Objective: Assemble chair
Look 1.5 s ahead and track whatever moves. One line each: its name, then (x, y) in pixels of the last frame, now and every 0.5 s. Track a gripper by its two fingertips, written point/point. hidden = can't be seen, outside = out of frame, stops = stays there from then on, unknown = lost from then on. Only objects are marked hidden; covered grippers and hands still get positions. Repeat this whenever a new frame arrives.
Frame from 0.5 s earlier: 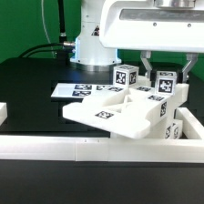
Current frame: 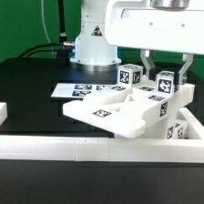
white chair assembly: (136, 107) (138, 104) stops
gripper: (157, 80)/(175, 83) (155, 78)/(166, 81) (152, 77)/(158, 81) (153, 67)/(171, 73)

